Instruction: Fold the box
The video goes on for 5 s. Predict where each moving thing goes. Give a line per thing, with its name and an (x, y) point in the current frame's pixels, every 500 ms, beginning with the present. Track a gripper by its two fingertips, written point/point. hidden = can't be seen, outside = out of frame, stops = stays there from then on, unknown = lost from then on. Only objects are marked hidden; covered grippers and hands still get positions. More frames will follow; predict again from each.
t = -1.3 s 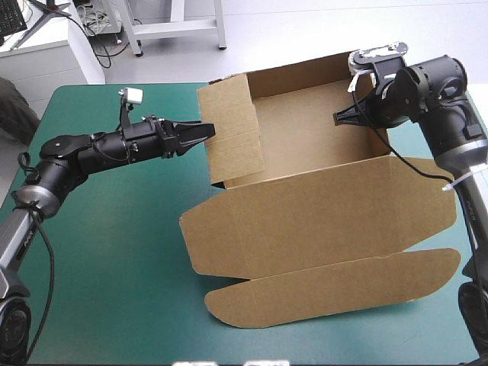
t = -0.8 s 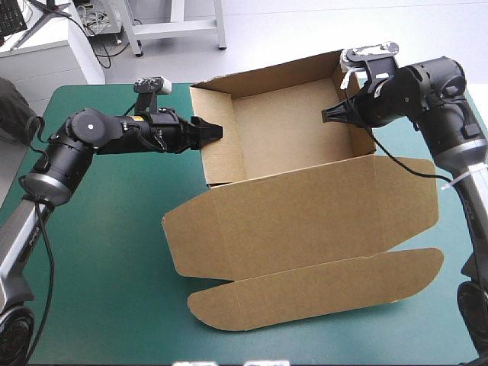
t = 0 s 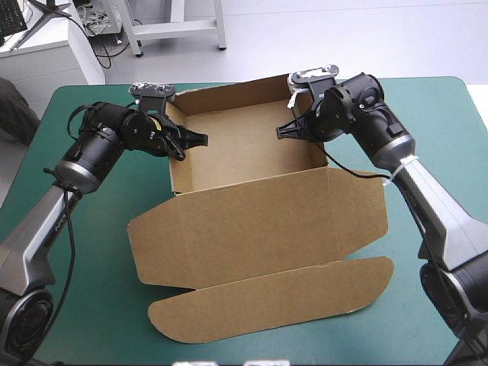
brown cardboard box: (258, 213) (257, 228) (255, 240) (255, 240) (256, 240) (262, 243) (267, 243) (272, 243) (270, 238) stops
left gripper: (179, 153)/(183, 148) (182, 162)/(186, 160) (184, 171)/(189, 169) (186, 171)/(191, 169) (187, 171)/(194, 169) (187, 171)/(205, 169) (186, 170)/(207, 167) (183, 169)/(206, 166) (174, 145)/(198, 142) (139, 105)/(162, 98) (65, 144)/(97, 133)
right gripper: (308, 133)/(315, 133) (302, 152)/(308, 151) (297, 168)/(303, 167) (297, 169)/(303, 168) (296, 168)/(304, 167) (294, 159)/(312, 156) (294, 153)/(313, 150) (294, 148)/(313, 144) (295, 139)/(315, 135) (305, 125)/(325, 120) (310, 119)/(331, 115)

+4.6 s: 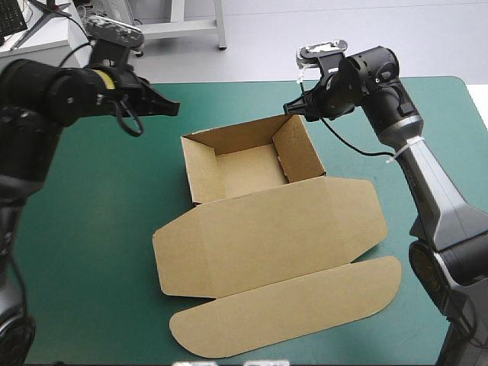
brown cardboard box: (269, 237) (269, 237) (269, 237) (277, 235) (338, 219) (399, 203) (432, 196) stops
left gripper: (127, 92)/(149, 84) (42, 164)/(77, 152) (52, 228)/(86, 214) (63, 284)/(95, 269) (63, 285)/(95, 270) (62, 286)/(94, 271) (62, 286)/(94, 271) (61, 286)/(93, 271) (61, 288)/(93, 273) (61, 289)/(93, 275) (64, 291)/(96, 276)
right gripper: (308, 120)/(329, 116) (310, 119)/(332, 115) (305, 140)/(320, 137) (309, 158)/(318, 156) (380, 156)/(386, 156) (451, 154)/(453, 155) (486, 156)/(486, 159) (483, 165)/(486, 169) (451, 184)/(467, 183) (418, 202)/(447, 198) (406, 232)/(440, 232)

